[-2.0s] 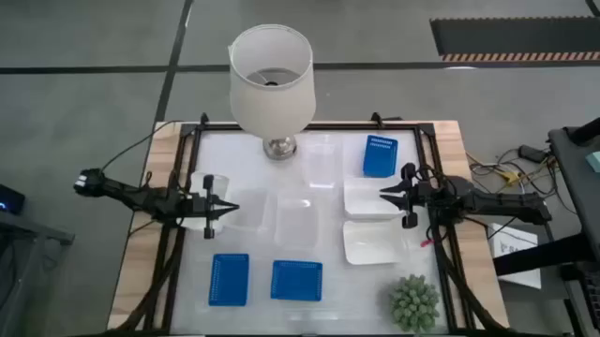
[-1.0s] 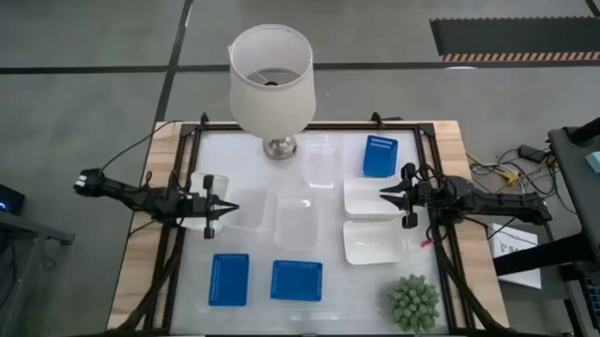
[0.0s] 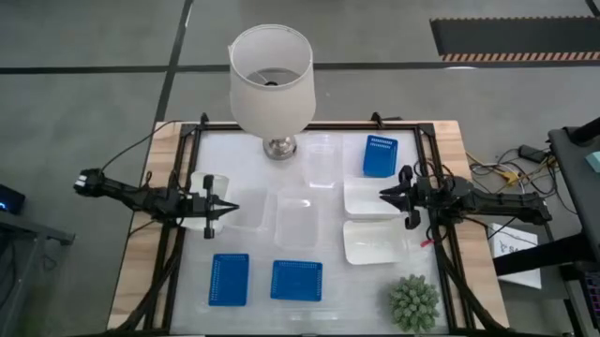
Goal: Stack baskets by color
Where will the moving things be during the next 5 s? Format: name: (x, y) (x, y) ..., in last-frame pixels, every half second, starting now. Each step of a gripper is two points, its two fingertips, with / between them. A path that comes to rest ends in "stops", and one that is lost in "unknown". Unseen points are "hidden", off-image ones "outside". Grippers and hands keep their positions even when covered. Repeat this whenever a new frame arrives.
robot's left gripper: (239, 207)/(239, 207) (225, 187)/(225, 187) (213, 171)/(213, 171) (213, 168)/(213, 168) (227, 176)/(227, 176) (229, 178)/(229, 178) (229, 178)/(229, 178) (230, 181)/(230, 181) (231, 183)/(231, 183) (235, 186)/(235, 186) (236, 186)/(236, 186)
robot's right gripper: (378, 198)/(378, 195) (379, 194)/(379, 192) (380, 192)/(379, 189) (385, 185)/(384, 183) (371, 186)/(371, 183) (358, 191)/(358, 187) (339, 199)/(338, 196) (317, 215)/(316, 211) (318, 232)/(316, 229) (302, 239)/(301, 235) (296, 248)/(292, 237)

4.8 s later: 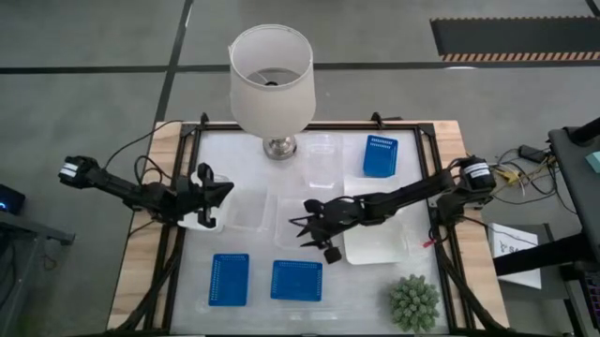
clear plastic basket: (296, 220) (296, 220) (296, 220) (295, 219) (289, 214) (303, 200) (325, 177) (342, 160) (343, 149) (338, 139) (332, 144)
robot's right gripper: (299, 245)/(296, 237) (293, 253)/(290, 242) (292, 248)/(290, 237) (293, 247)/(292, 241) (293, 246)/(293, 246) (298, 241)/(298, 241) (324, 216)/(324, 216) (342, 190)/(342, 189) (336, 173)/(336, 173) (331, 167)/(331, 167) (322, 168)/(322, 168)

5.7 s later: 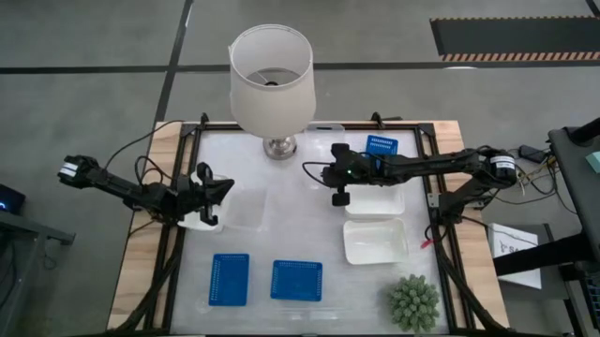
clear plastic basket: (324, 151) (322, 166) stops
robot's left gripper: (236, 183)/(236, 183) (236, 183)/(236, 183) (236, 183)/(236, 183) (236, 183)/(236, 183) (236, 183)/(236, 183) (241, 185)/(241, 185) (252, 189)/(252, 189) (255, 190)/(255, 190) (256, 194)/(256, 194) (274, 220)/(274, 220) (274, 230)/(274, 230)
robot's right gripper: (319, 173)/(319, 173) (320, 176)/(321, 170) (328, 171)/(329, 162) (321, 174)/(322, 173) (321, 176)/(321, 173) (333, 185)/(334, 176) (341, 209)/(340, 200) (341, 214)/(340, 205) (332, 230)/(330, 221) (323, 259)/(320, 247) (311, 275)/(308, 264)

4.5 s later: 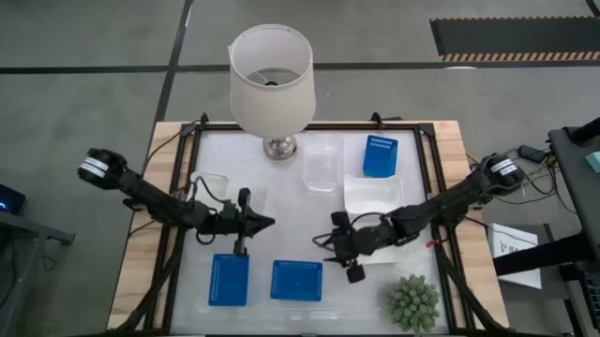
blue plastic basket: (296, 280) (296, 280) (296, 280) (298, 281) (299, 283) (306, 269) (321, 231) (337, 194) (354, 173) (370, 153) (381, 143)
robot's left gripper: (274, 222)/(274, 222) (273, 230)/(273, 230) (273, 229)/(273, 229) (273, 229)/(273, 229) (273, 229)/(273, 229) (273, 228)/(273, 228) (265, 218)/(265, 218) (254, 207)/(254, 207) stops
robot's right gripper: (322, 261)/(319, 249) (311, 277)/(307, 265) (300, 281)/(296, 269) (294, 271)/(292, 259) (292, 271)/(291, 264) (290, 268)/(290, 268) (302, 238)/(302, 238) (347, 176)/(347, 176) (396, 137)/(396, 137) (400, 133)/(400, 133) (393, 138)/(394, 138)

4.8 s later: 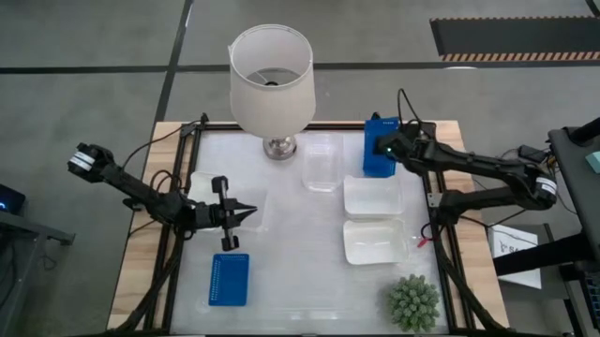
blue plastic basket: (381, 140) (381, 147) (381, 149) (382, 151) stops
robot's left gripper: (255, 208)/(255, 208) (256, 207)/(256, 207) (256, 205)/(256, 205) (256, 205)/(256, 205) (256, 205)/(256, 205) (256, 205)/(256, 205) (256, 205)/(256, 205) (260, 207)/(260, 207) (262, 209)/(262, 209) (262, 202)/(262, 202) (280, 206)/(280, 206)
robot's right gripper: (394, 137)/(394, 137) (389, 140)/(394, 140) (388, 137)/(396, 137) (392, 133)/(393, 133) (391, 134)/(391, 134) (384, 121)/(384, 121) (378, 131)/(378, 131) (369, 135)/(369, 135) (360, 169)/(360, 169) (358, 183)/(358, 183) (369, 179)/(369, 179)

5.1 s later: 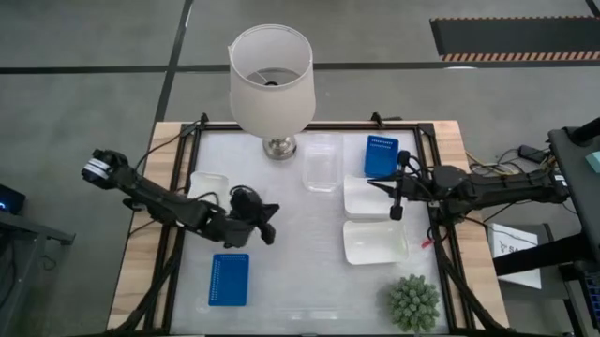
frosted clear plastic basket: (247, 208) (247, 208) (247, 208) (246, 207) (246, 205) (255, 195) (320, 168) (321, 164) stops
robot's left gripper: (279, 207)/(279, 207) (271, 218)/(271, 218) (268, 212)/(269, 212) (261, 206)/(270, 210) (267, 208)/(268, 208) (275, 208)/(275, 208) (318, 194)/(318, 194) (319, 181)/(319, 181) (325, 180)/(325, 180) (324, 173)/(325, 174) (323, 170)/(328, 175)

